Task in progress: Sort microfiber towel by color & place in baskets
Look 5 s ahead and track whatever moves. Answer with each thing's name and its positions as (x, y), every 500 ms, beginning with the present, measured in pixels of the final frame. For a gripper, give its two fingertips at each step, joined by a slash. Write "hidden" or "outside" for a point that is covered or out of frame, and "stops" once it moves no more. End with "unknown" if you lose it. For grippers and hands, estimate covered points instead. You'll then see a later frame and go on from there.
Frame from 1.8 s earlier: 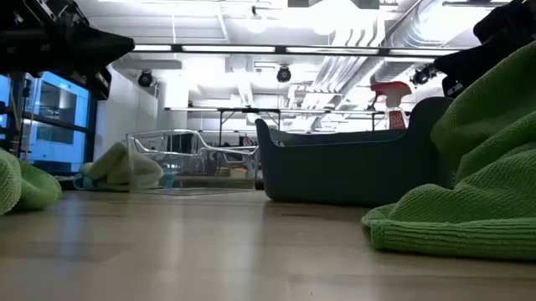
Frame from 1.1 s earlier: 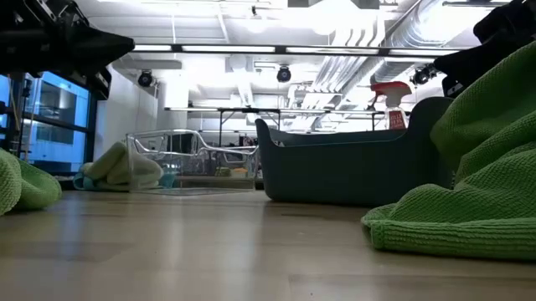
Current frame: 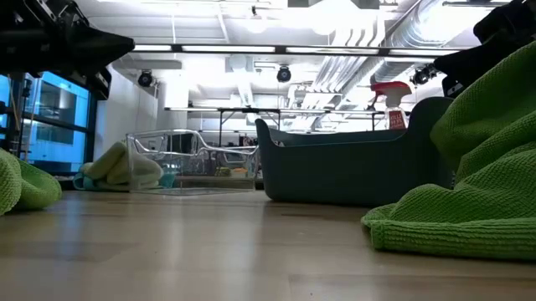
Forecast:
robot's left gripper: (135, 46)/(135, 46) (135, 46)/(135, 46) (135, 46)/(135, 46) (135, 46)/(135, 46) (136, 42)/(136, 42) (139, 20)/(138, 18) (182, 16)/(190, 2) (138, 81)/(153, 82) (115, 134)/(133, 135) (116, 156)/(134, 155) (121, 161)/(122, 161)

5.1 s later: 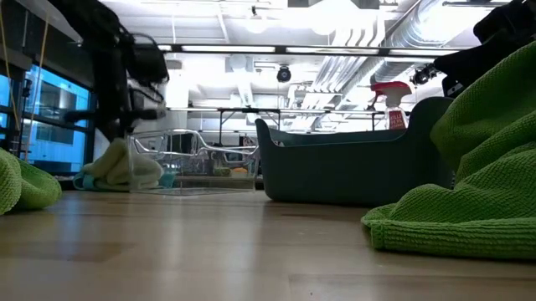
pale yellow-green towel: (123, 165) (132, 100) (173, 67) (188, 56) (202, 45) (192, 41) (196, 44) (200, 49) (206, 50) (214, 49) (235, 45)
robot's left gripper: (125, 153)/(125, 153) (151, 32)/(151, 32) outside outside outside outside outside outside outside outside outside
robot's right gripper: (436, 63)/(436, 63) (436, 63)/(436, 63) (436, 63)/(436, 63) (436, 63)/(436, 63) (430, 64)/(430, 64) outside outside outside outside outside outside

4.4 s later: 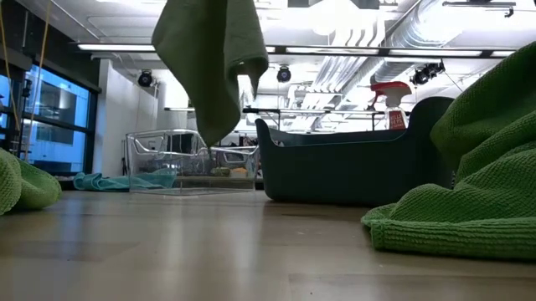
pale yellow-green towel: (210, 50) (231, 46) (252, 41) (273, 37) (349, 45) (351, 76) (365, 99) (368, 125) (363, 148) stops
robot's right gripper: outside outside outside outside outside (313, 20)/(313, 20) (323, 62)/(323, 62) (331, 123)/(331, 123) (344, 185)/(344, 185) (342, 198)/(351, 199) (314, 175)/(343, 181)

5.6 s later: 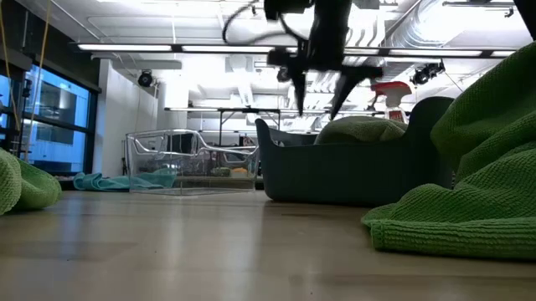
pale yellow-green towel: (359, 150) (359, 151) (358, 152) (354, 157) (350, 164) (347, 163) stops
robot's right gripper: (303, 114)/(332, 118) (351, 92)/(391, 95) (345, 137)/(377, 138) (339, 158)/(366, 158) (332, 192)/(357, 196) (326, 119)/(351, 122) (327, 74)/(347, 77) (397, 84)/(410, 86) (370, 101)/(384, 106) (367, 155)/(381, 152) (368, 158)/(380, 155)

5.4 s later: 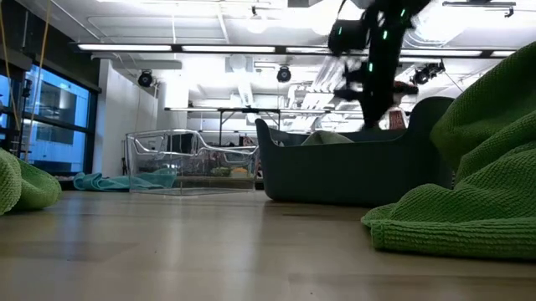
green towel: hidden (339, 88) (331, 43) (345, 12) (325, 31) (345, 48) (361, 68) (353, 82) (369, 96) (368, 119) (358, 136)
robot's right gripper: (366, 128)/(367, 128) (344, 13)/(344, 13) outside outside outside outside outside outside (381, 37)/(381, 37) (355, 94)/(355, 94) (336, 120)/(336, 120)

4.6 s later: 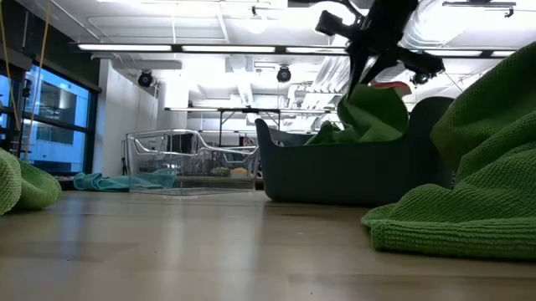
green towel: (366, 125) (357, 139) (357, 154) (356, 160) (354, 156) (353, 153) (352, 149) stops
dark teal basket: (358, 161) (358, 161) (358, 161) (358, 161) (355, 160) (352, 160) stops
robot's left gripper: outside outside outside outside outside outside outside outside outside (150, 41)/(164, 37) (112, 113)/(129, 114)
robot's right gripper: (348, 99)/(348, 99) (336, 127)/(336, 127) (342, 174)/(342, 174) (339, 191)/(349, 192) (333, 189)/(360, 191) (318, 140)/(344, 141) (310, 104)/(335, 106) (346, 55)/(364, 57) (360, 61)/(376, 75) (344, 26)/(355, 42) (344, 30)/(355, 46)

